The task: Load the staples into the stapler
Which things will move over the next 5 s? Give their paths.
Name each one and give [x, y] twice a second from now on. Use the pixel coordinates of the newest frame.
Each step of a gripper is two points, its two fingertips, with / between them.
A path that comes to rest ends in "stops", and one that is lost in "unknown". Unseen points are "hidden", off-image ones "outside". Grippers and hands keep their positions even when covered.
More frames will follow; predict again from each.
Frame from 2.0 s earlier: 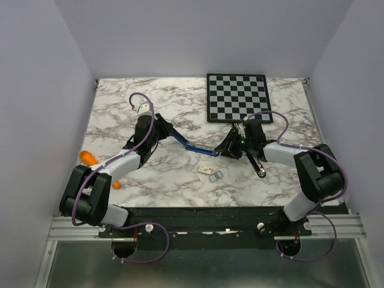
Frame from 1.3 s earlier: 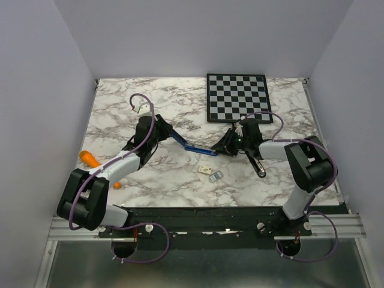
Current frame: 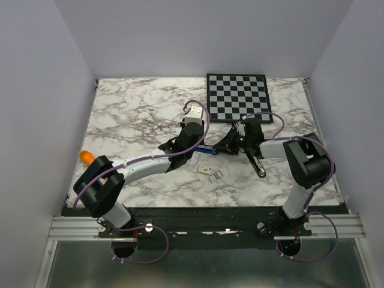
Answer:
blue stapler: [200, 146] [200, 147] [200, 147] hidden [200, 149] [197, 150] [191, 150] [188, 150] stops
robot's left gripper: [195, 130]/[202, 131] [207, 135]/[213, 138] [222, 145]/[222, 145] [197, 129]/[210, 141] [203, 140]/[208, 151] [204, 143]/[206, 147] [195, 143]/[197, 148] [193, 141]/[197, 149] [198, 140]/[200, 144] [198, 141]/[200, 145] [191, 127]/[199, 140]
robot's right gripper: [213, 148]/[215, 149] [213, 148]/[215, 149] [212, 148]/[214, 149] [211, 145]/[212, 146] [210, 145]/[212, 146] [211, 146]/[212, 146] [216, 139]/[221, 141] [225, 138]/[230, 139] [228, 143]/[234, 144] [228, 143]/[234, 144] [235, 142]/[244, 144]

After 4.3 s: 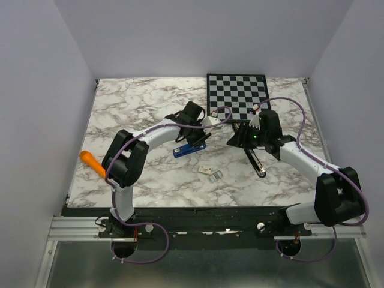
black stapler: [249, 150] [249, 150] [249, 150] [249, 150] [244, 152] [234, 152] [229, 150] stops
robot's left gripper: [199, 142]/[201, 146] [195, 135]/[199, 143] [184, 109]/[198, 124] [151, 129]/[171, 137] [152, 127]/[172, 135] [152, 127]/[173, 135] [152, 127]/[173, 135] [148, 127]/[169, 133] [138, 127]/[160, 129] [128, 125]/[150, 125] [130, 124]/[152, 124]
robot's right gripper: [228, 143]/[234, 144] [231, 144]/[238, 145] [241, 141]/[256, 143] [243, 150]/[258, 150] [245, 155]/[249, 155] [234, 158]/[237, 157] [229, 154]/[233, 152] [219, 152]/[228, 149] [214, 172]/[220, 169] [215, 173]/[221, 170] [216, 177]/[221, 174]

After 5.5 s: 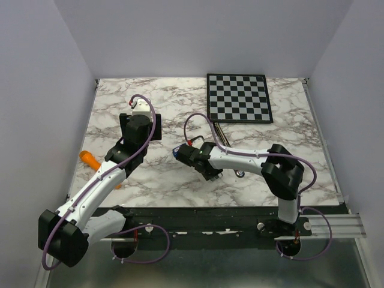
robot's left gripper: [133, 125]/[155, 125] [133, 125]/[156, 125] [133, 125]/[155, 125] [134, 125]/[156, 125] [134, 125]/[156, 125] [135, 125]/[157, 126] [141, 125]/[162, 127] stops
robot's right gripper: [213, 175]/[218, 172] [215, 176]/[218, 173] [215, 176]/[218, 174] [216, 175]/[217, 174] [215, 173]/[216, 172] [217, 167]/[218, 167] [231, 157]/[232, 157] [233, 153]/[234, 152] [234, 156]/[235, 155] stops

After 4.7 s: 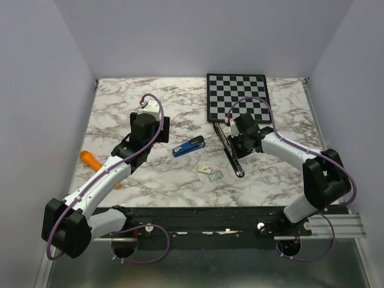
robot's left gripper: [144, 126]/[165, 129] [144, 126]/[165, 129] [144, 126]/[165, 129] [144, 126]/[165, 129] [144, 126]/[165, 129] [145, 126]/[166, 129] [145, 126]/[166, 129] [145, 126]/[166, 129] [147, 126]/[168, 130] [157, 131]/[177, 136] [166, 137]/[184, 140]
robot's right gripper: [234, 157]/[235, 156] [234, 157]/[235, 157] [233, 159]/[237, 157] [233, 149]/[241, 147] [235, 153]/[242, 151] [234, 154]/[242, 152] [235, 157]/[243, 155] [239, 167]/[247, 165] [234, 157]/[247, 155] [223, 151]/[236, 148] [226, 154]/[233, 152]

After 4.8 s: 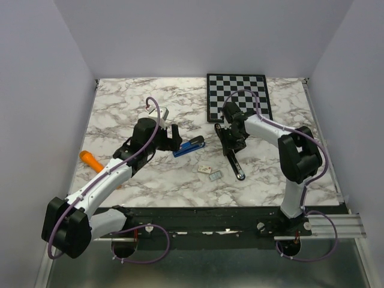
black stapler: [230, 152] [231, 150] [230, 149] [226, 148] [224, 146] [224, 145] [225, 146] [222, 149] [219, 152] [213, 153] [205, 154]
robot's left gripper: [163, 136]/[182, 139] [170, 138]/[187, 140] [178, 129]/[195, 129] [186, 123]/[201, 120] [195, 122]/[208, 116] [205, 122]/[213, 116] [208, 120]/[211, 117] [204, 127]/[209, 125] [203, 131]/[208, 130] [195, 129]/[201, 129] [189, 131]/[195, 131]
robot's right gripper: [225, 154]/[234, 152] [229, 152]/[232, 151] [227, 146]/[230, 145] [224, 147]/[227, 144] [223, 146]/[226, 143] [223, 145]/[226, 142] [223, 146]/[226, 143] [219, 152]/[221, 150] [217, 150]/[226, 143] [231, 163]/[241, 161] [222, 169]/[231, 166]

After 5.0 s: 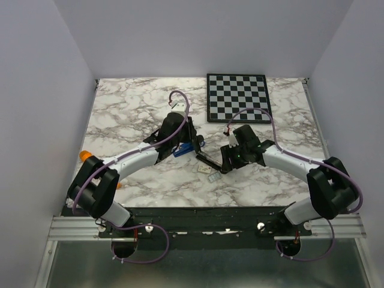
black stapler: [205, 154] [195, 154] [192, 154] [194, 156] [195, 157] [199, 159] [202, 160] stops
robot's left gripper: [189, 130]/[195, 131] [179, 133]/[185, 133] [174, 133]/[181, 133] [175, 134]/[182, 135] [184, 137]/[190, 139] [188, 140]/[195, 142] [193, 143]/[202, 146] [195, 144]/[207, 148] [191, 143]/[209, 147] [192, 142]/[210, 147] [195, 141]/[210, 151]
robot's right gripper: [222, 169]/[231, 166] [213, 172]/[219, 168] [209, 165]/[213, 161] [208, 167]/[209, 166] [210, 169]/[211, 168] [212, 169]/[213, 167] [211, 165]/[212, 164] [210, 164]/[211, 163] [211, 163]/[212, 162] [212, 163]/[214, 162] [211, 166]/[213, 165]

